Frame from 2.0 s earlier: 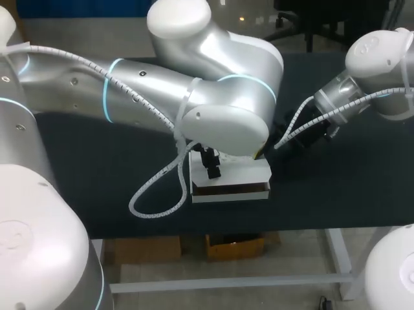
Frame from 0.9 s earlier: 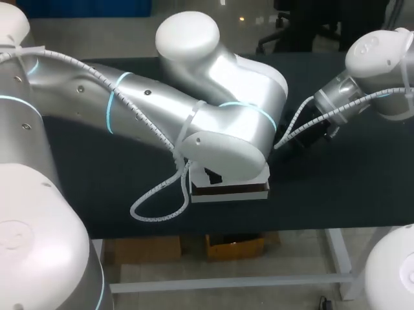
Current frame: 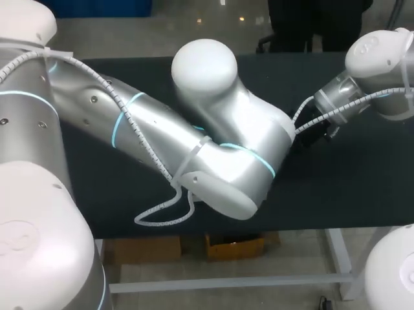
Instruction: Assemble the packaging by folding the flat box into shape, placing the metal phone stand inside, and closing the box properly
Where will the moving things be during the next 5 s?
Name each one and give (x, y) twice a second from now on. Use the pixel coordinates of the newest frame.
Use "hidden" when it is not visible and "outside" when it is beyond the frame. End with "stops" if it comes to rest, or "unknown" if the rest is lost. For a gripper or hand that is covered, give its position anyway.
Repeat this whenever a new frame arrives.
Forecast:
robot's left gripper: (215, 168) (217, 168) (217, 171) (217, 173) (216, 175) stops

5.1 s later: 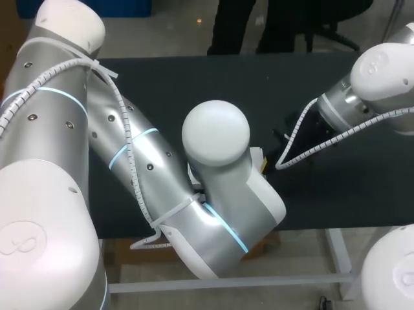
robot's left gripper: (215, 178) (216, 178) (216, 178) (216, 178) (216, 178) (210, 173) (206, 171) (203, 173) (201, 176) (201, 179) (201, 182)
robot's right gripper: (268, 170) (266, 173) (263, 173) (264, 173) (264, 174) (264, 175) (264, 176) (264, 176) (264, 177) (265, 180) (265, 182)

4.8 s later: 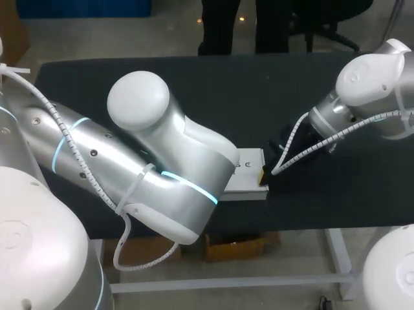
robot's left gripper: (201, 181) (201, 179) (201, 184) (201, 178) (200, 177) (209, 186) (217, 189) (227, 204) (238, 208) (240, 208) (233, 204)
robot's right gripper: (265, 182) (266, 181) (265, 185) (267, 179) (284, 167) (312, 162) (324, 162) (336, 167) (354, 155) (352, 144) (351, 140)

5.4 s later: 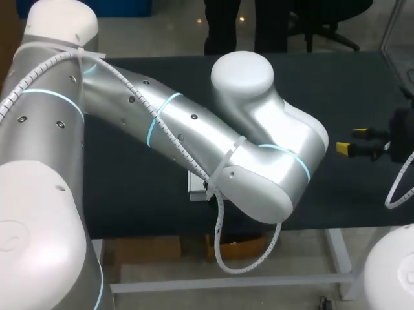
white cardboard box: (228, 174) (228, 174) (227, 168) (225, 161) (223, 150) (220, 140) (217, 126) (213, 109) (209, 94) (207, 86) (207, 84)
robot's left gripper: (234, 203) (230, 200) (231, 191) (230, 184) (228, 174) (224, 160) (218, 144) (214, 124) (211, 108) (209, 97) (211, 101)
robot's right gripper: (350, 139) (348, 136) (343, 132) (344, 122) (342, 112) stops

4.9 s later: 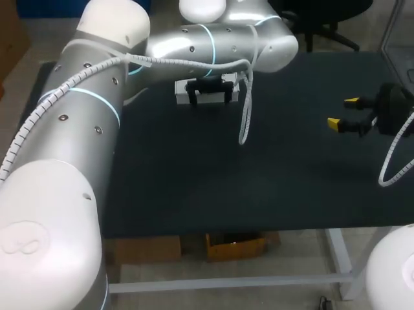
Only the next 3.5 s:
robot's left gripper: (210, 99) (207, 103) (198, 112) (186, 120) (181, 115) (178, 115) (172, 106) (167, 106)

